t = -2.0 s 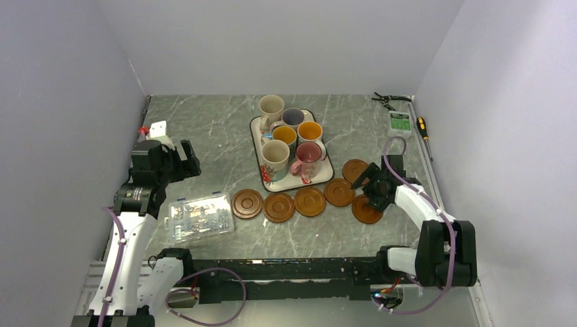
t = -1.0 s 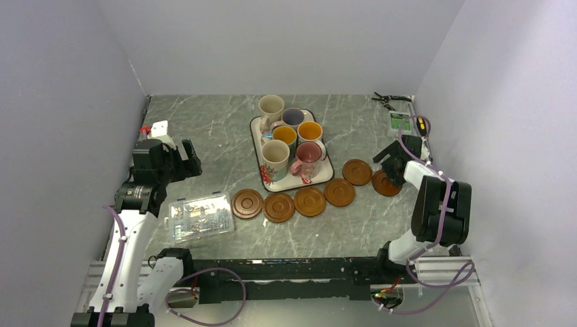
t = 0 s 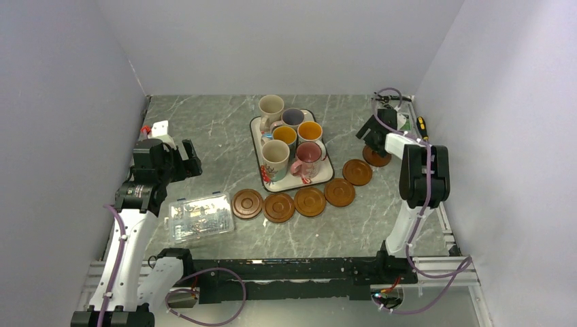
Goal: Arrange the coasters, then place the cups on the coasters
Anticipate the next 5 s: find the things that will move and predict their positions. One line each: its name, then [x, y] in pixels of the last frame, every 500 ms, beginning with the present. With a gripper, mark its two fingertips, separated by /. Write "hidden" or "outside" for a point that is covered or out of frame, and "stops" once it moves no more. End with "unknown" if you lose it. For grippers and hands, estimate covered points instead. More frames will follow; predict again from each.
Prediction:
brown wooden coaster: [377, 154] [361, 149] [360, 149] [359, 148] [357, 148] [356, 147] hidden [356, 147] stops
robot's right gripper: [359, 138]/[374, 150] [340, 136]/[356, 146] [340, 136]/[356, 146] [338, 135]/[354, 145] [336, 133]/[353, 142] [338, 119]/[358, 128] [305, 156]/[329, 161] [294, 165]/[317, 171] [291, 160]/[315, 168] [296, 163]/[319, 170] [319, 165]/[340, 172]

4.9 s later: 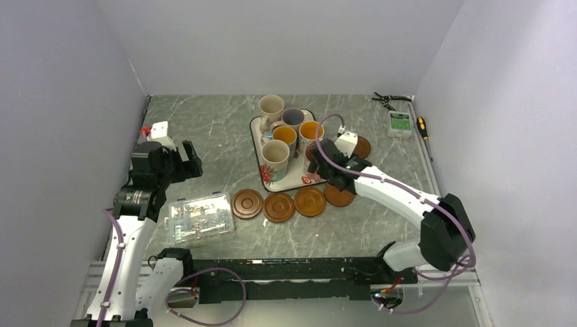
pink mug: [316, 159] [316, 159] [318, 160] [322, 164] [337, 155] [361, 137] stops
robot's right gripper: [317, 165]/[338, 172] [316, 165]/[337, 168] [325, 172]/[335, 171] [327, 170]/[331, 169] [346, 164]/[351, 163] [372, 143]/[376, 143] [366, 138]/[371, 138] stops

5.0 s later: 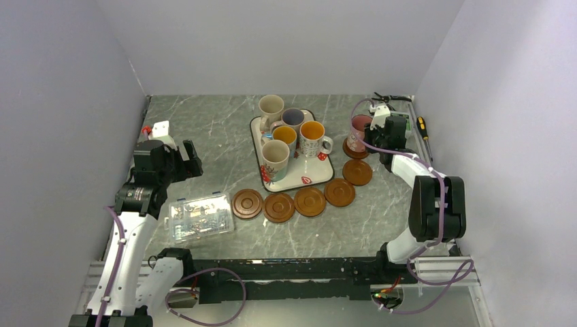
white patterned mug with orange interior: [313, 138] [313, 138] [313, 138] [313, 138] [313, 138] [313, 138] [313, 138] [313, 138] [317, 139] [320, 140] [355, 161]
robot's right gripper: [364, 140]/[368, 139] [362, 139]/[370, 138] [361, 137]/[380, 135] [363, 146]/[382, 145] [370, 145]/[390, 146] [372, 141]/[392, 143] [342, 136]/[365, 134] [321, 126]/[338, 125] [322, 130]/[324, 130] [328, 131]/[328, 131] [373, 153]/[373, 153]

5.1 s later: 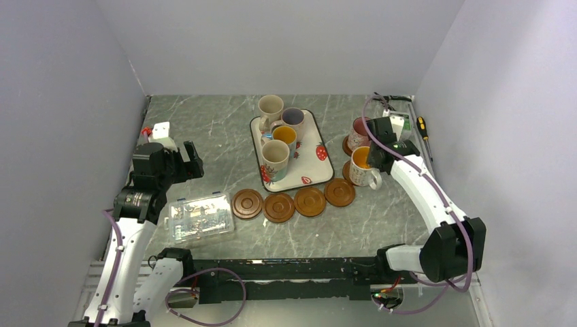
robot's right gripper: [378, 162]/[379, 162] [381, 161]/[381, 161] [376, 159]/[377, 159] [374, 158]/[374, 158] [374, 157]/[375, 157] [374, 156]/[374, 156] [368, 149]/[378, 151] [367, 140]/[384, 143] [319, 141]/[337, 140] [287, 145]/[304, 141] [281, 154]/[290, 152]

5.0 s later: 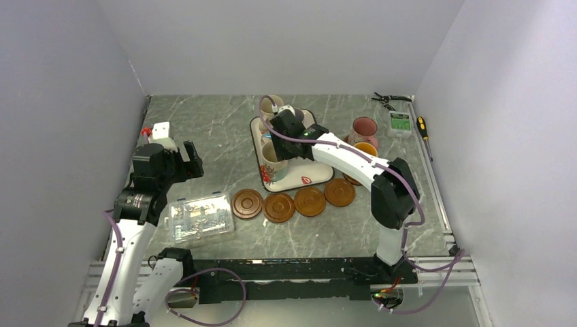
cream floral mug: [275, 160] [275, 161] [307, 150] [308, 162] [310, 158] [315, 158] [315, 158] [315, 159] [317, 156] stops
robot's right gripper: [280, 154]/[291, 151] [287, 151]/[288, 150] [319, 141]/[320, 141] [319, 150]/[319, 150] [318, 147]/[326, 143] [320, 127]/[337, 128] [311, 132]/[324, 142] [312, 135]/[323, 147] [313, 138]/[315, 140] [306, 138]/[306, 138] [302, 152]/[308, 148]

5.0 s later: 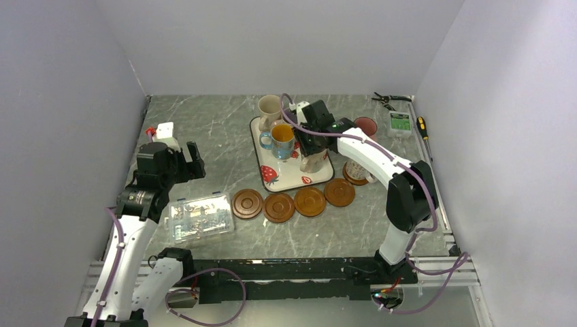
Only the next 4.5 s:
cream floral mug: [313, 154] [313, 155] [313, 155] [315, 152] [316, 159] [316, 162] [318, 162] [328, 162] [354, 189] [354, 193]
robot's right gripper: [302, 151]/[308, 148] [297, 144]/[315, 141] [300, 140]/[316, 141] [307, 135]/[307, 135] [304, 153]/[304, 153] [300, 156]/[311, 151] [304, 155]/[304, 155] [322, 145]/[322, 145] [346, 174]/[346, 174] [346, 178]/[347, 178]

